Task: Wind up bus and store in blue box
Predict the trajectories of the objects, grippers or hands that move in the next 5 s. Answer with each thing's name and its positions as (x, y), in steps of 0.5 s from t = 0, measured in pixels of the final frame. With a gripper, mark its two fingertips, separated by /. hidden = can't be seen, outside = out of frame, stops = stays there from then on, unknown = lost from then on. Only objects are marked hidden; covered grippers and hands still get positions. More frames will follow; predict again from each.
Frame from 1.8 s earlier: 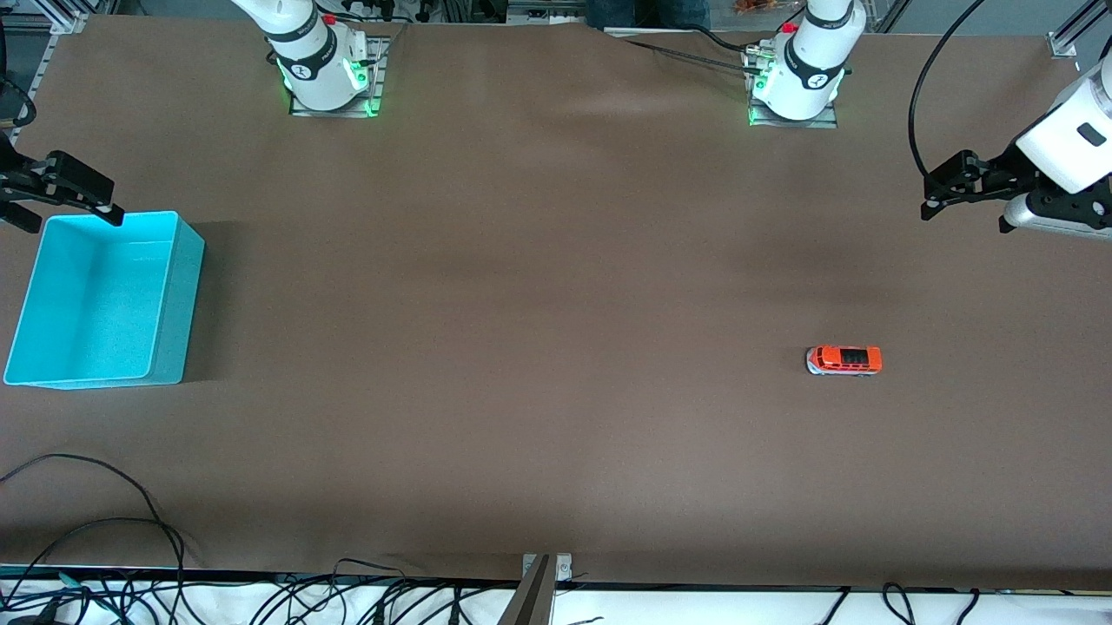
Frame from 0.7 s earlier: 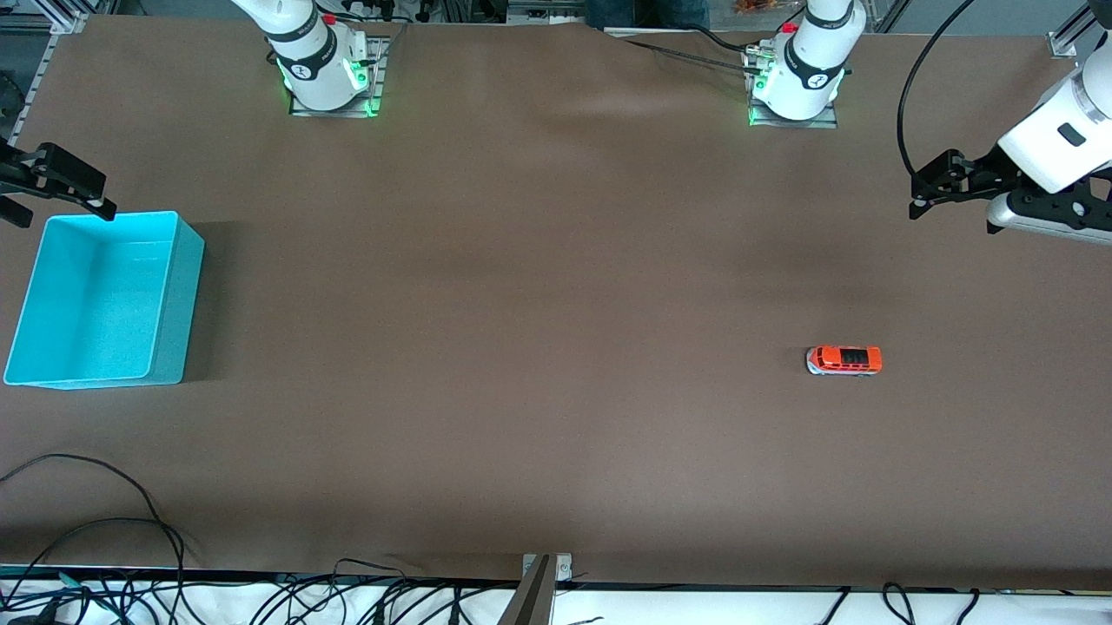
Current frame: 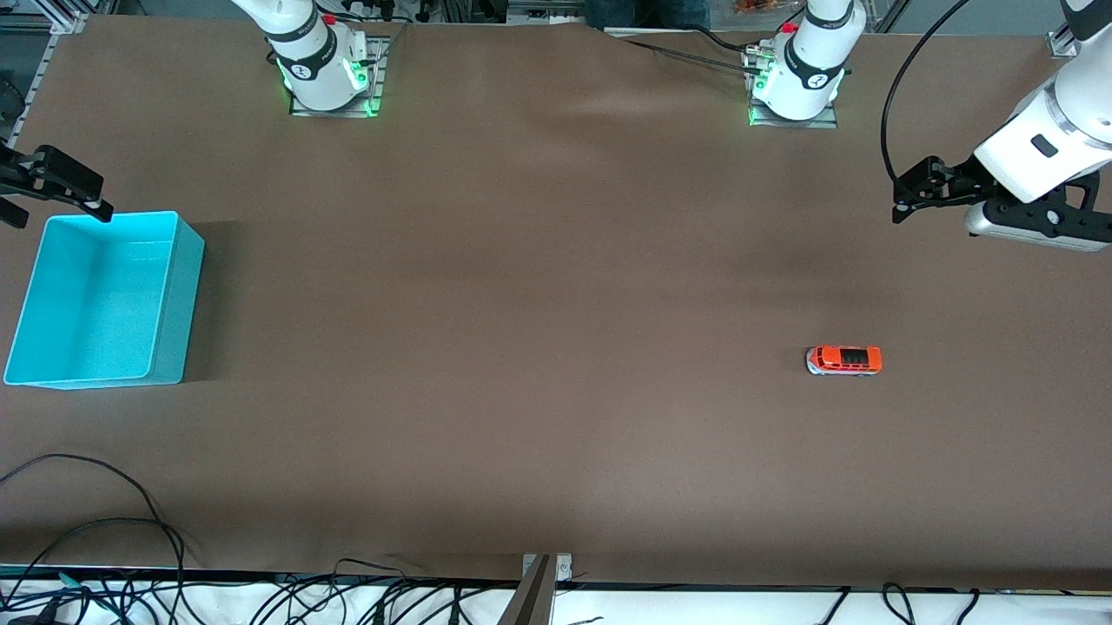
robot's left gripper: (899, 216)/(969, 228) (900, 216)/(970, 228) (903, 217)/(974, 229) (911, 217)/(981, 240) (901, 235)/(955, 276) (903, 296)/(932, 348) (878, 323)/(895, 374) (863, 336)/(872, 384) (845, 334)/(852, 378) stops

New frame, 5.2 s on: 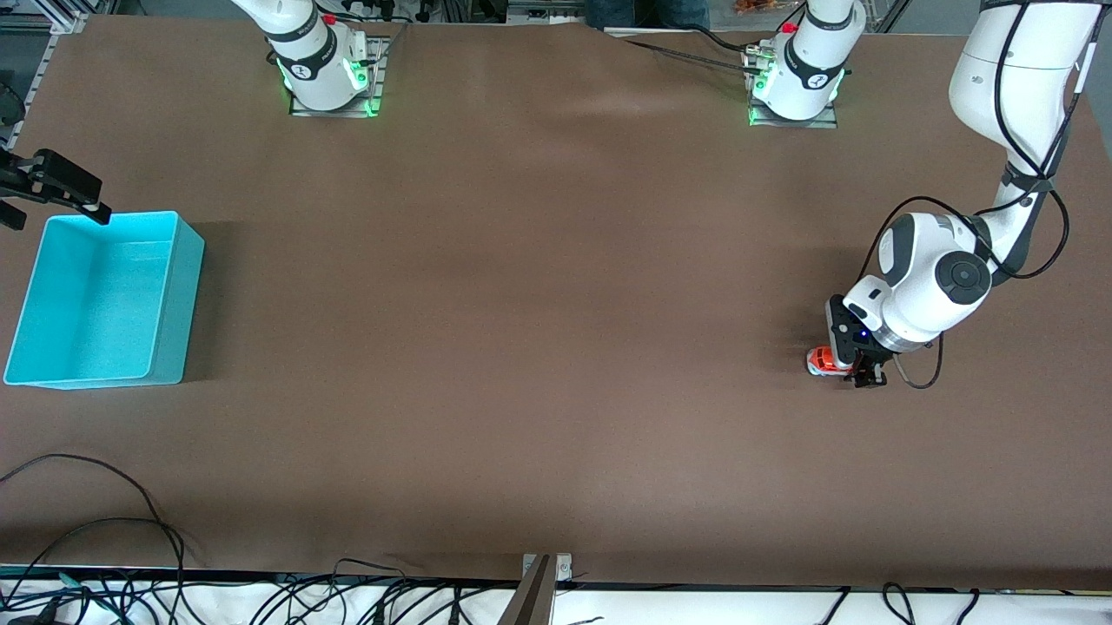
orange toy bus: (844, 361) (846, 362) (848, 363) (876, 360) (915, 355) (942, 351) (963, 347) (982, 345) (974, 343) (920, 341) (764, 343)
robot's left gripper: (845, 347)/(851, 380) (845, 352)/(850, 377) (847, 352)/(852, 377) (874, 350)/(879, 375) (920, 345)/(926, 369) (945, 339)/(951, 363) (966, 337)/(972, 361) (984, 335)/(991, 358) (975, 324)/(984, 358) (1000, 317)/(1011, 361) (998, 330)/(1009, 380)

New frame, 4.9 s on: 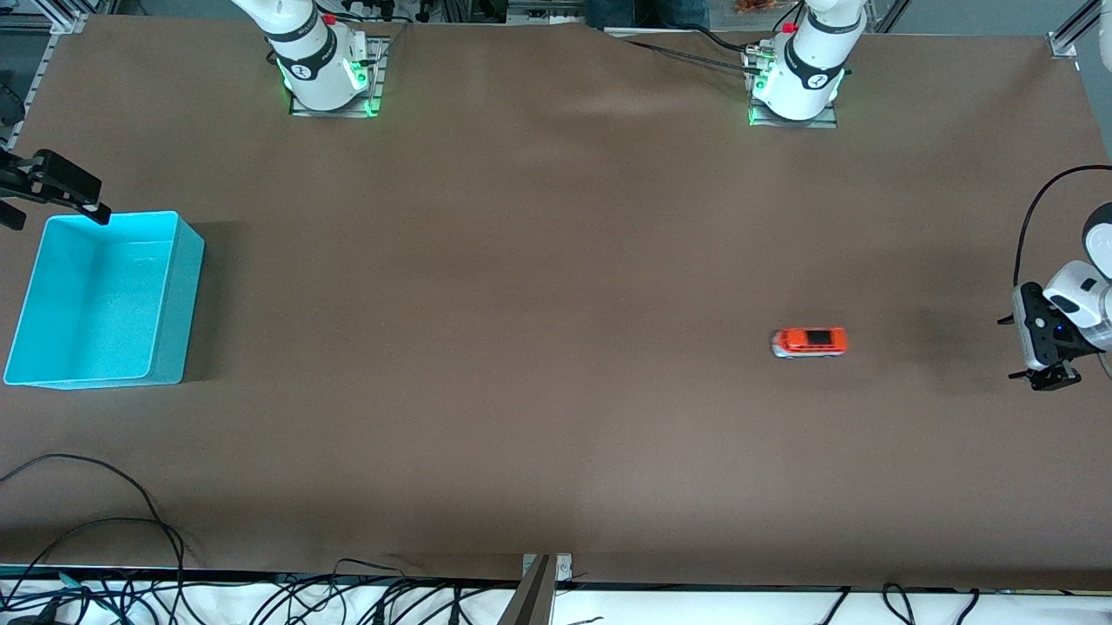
orange toy bus: (810, 342) (582, 345) (452, 347) (321, 349) (217, 351) stops
robot's left gripper: (1005, 325)/(1016, 375) (963, 339)/(977, 394) (931, 338)/(952, 394) (922, 339)/(946, 395) (925, 325)/(964, 379) (906, 302)/(967, 346) (940, 239)/(1014, 260) (948, 219)/(1024, 237) (938, 207)/(1011, 217) stops
robot's right gripper: (34, 230)/(111, 225) (34, 230)/(111, 225) (38, 233)/(114, 228) (39, 234)/(115, 229) (40, 235)/(116, 229) (53, 232)/(127, 227) (74, 228)/(143, 225) (125, 254)/(186, 252) (163, 291)/(219, 289) (173, 309)/(225, 309) (184, 317)/(232, 324)

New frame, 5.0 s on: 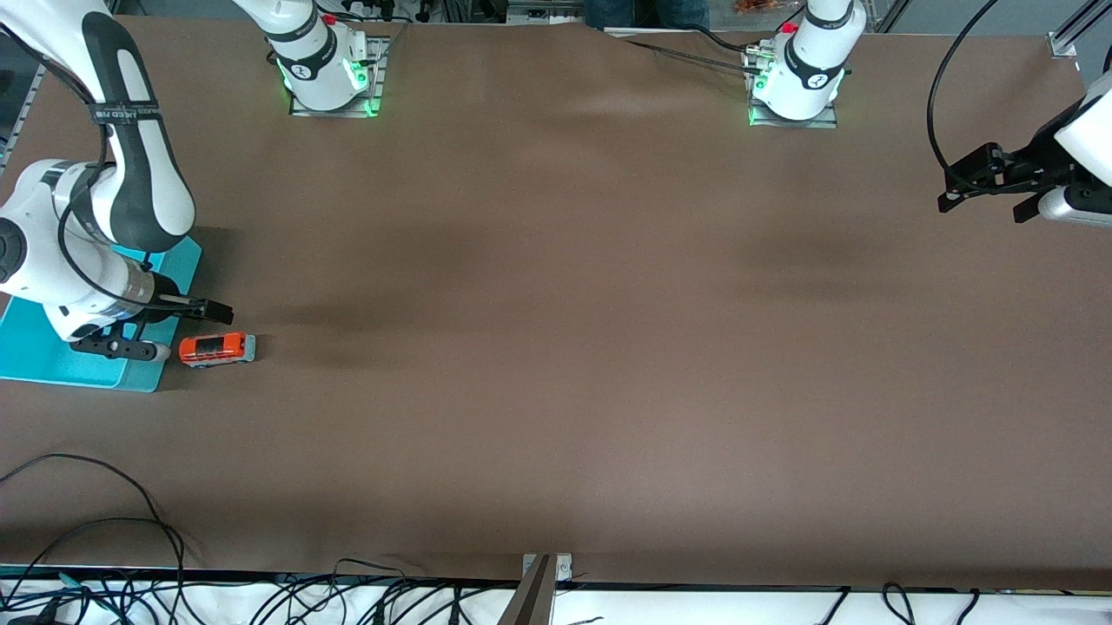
orange toy bus: (217, 351) (217, 351) (217, 351) (217, 351) (217, 351) (216, 349) (191, 344) (155, 295) (105, 260) (76, 239) (82, 248)
robot's left gripper: (944, 205)/(1013, 214) (944, 205)/(1013, 214) (943, 203)/(1012, 213) (942, 202)/(1011, 212) (954, 201)/(1024, 210) (967, 200)/(1038, 209) (978, 201)/(1049, 208) stops
robot's right gripper: (184, 317)/(232, 324) (201, 319)/(234, 346) (213, 327)/(230, 365) (205, 332)/(217, 370) (211, 336)/(223, 374) (222, 346)/(229, 370) (200, 342)/(208, 365) (170, 291)/(192, 307) (105, 267)/(133, 274) (78, 243)/(106, 246) (85, 252)/(114, 254)

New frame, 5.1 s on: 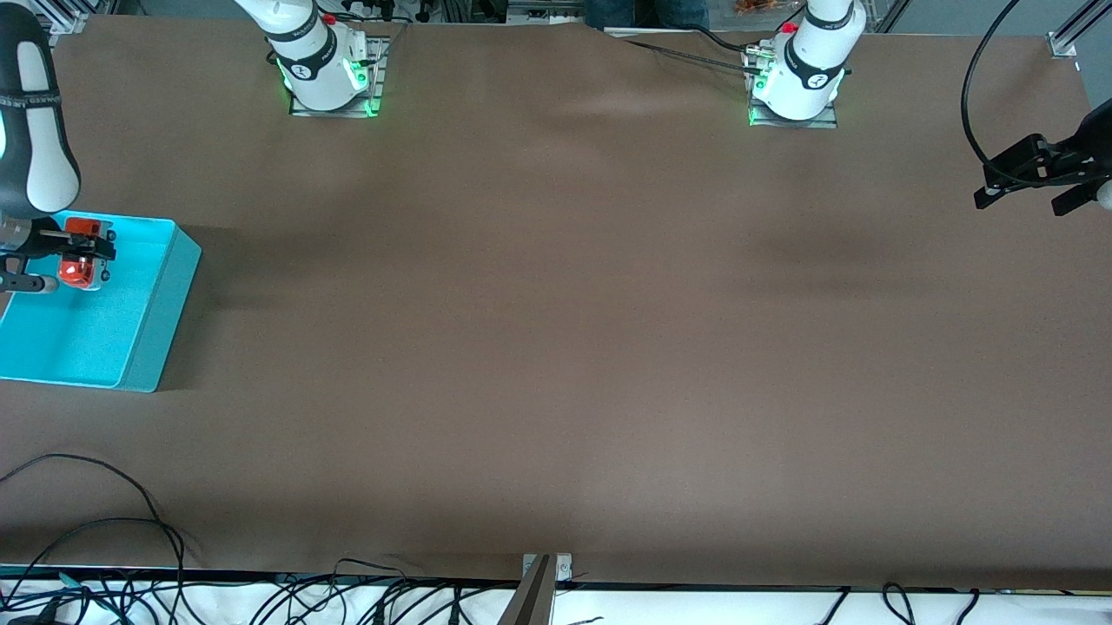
orange toy bus: (85, 254) (85, 269) (99, 274) stops
robot's right gripper: (87, 259)/(116, 261) (87, 273)/(116, 276) (97, 276)/(125, 278) (93, 279)/(134, 282) (74, 274)/(122, 278) (15, 252)/(71, 256) outside/(27, 208) outside/(51, 178) (72, 178)/(137, 183) (125, 190)/(191, 194) (126, 201)/(192, 205)

